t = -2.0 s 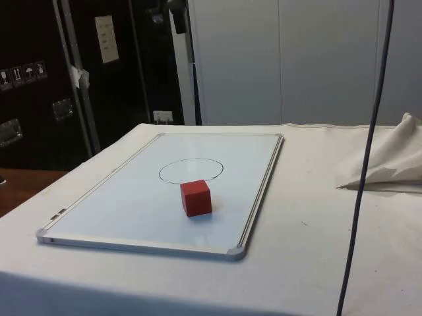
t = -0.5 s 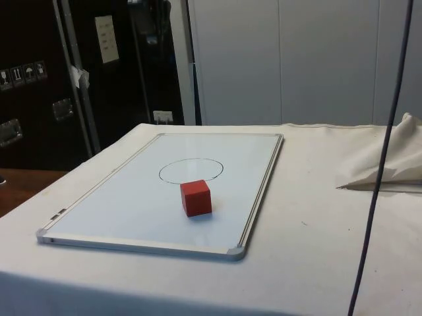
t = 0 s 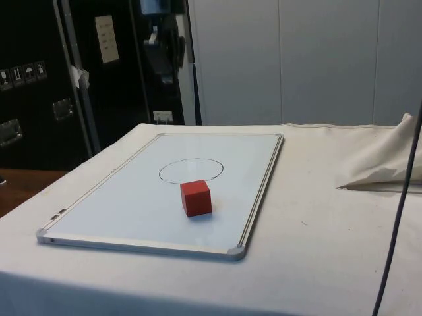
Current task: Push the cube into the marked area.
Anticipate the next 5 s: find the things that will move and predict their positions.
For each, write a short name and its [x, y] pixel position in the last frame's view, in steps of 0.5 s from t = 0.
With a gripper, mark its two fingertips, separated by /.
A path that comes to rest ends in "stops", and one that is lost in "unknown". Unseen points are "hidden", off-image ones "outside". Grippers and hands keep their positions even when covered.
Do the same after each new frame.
red cube: [196, 198] [196, 198] [196, 198] [196, 198] [196, 198] [196, 198] [195, 194] [191, 192] [188, 189] [187, 185] [185, 181]
black robot gripper: [167, 83]/[168, 80] [182, 136]/[182, 133] [185, 176]/[185, 174] [194, 199]/[194, 196] [203, 212]/[202, 209] [203, 205]/[202, 202] [203, 196]/[202, 194] [197, 198]/[198, 195] [193, 197]/[194, 194] [192, 192]/[193, 190] [190, 188]/[192, 185]

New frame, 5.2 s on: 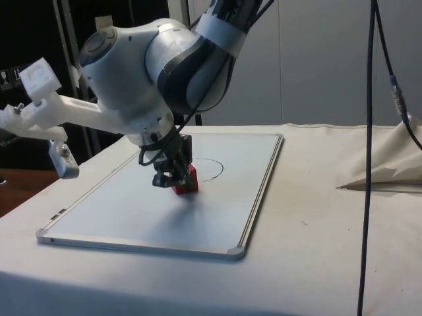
red cube: [185, 179] [180, 175] [177, 173] [176, 172] [176, 172] [176, 172] [180, 170] [183, 167] [184, 167] [189, 166] [190, 166]
black robot gripper: [190, 186]/[191, 184] [182, 177]/[183, 175] [176, 171]/[177, 168] [172, 164]/[172, 162] [166, 161]/[167, 158] [163, 176]/[164, 174] [166, 174]/[167, 171] [167, 169]/[168, 166] [165, 159]/[166, 157] [172, 166]/[173, 164] [162, 159]/[163, 157]

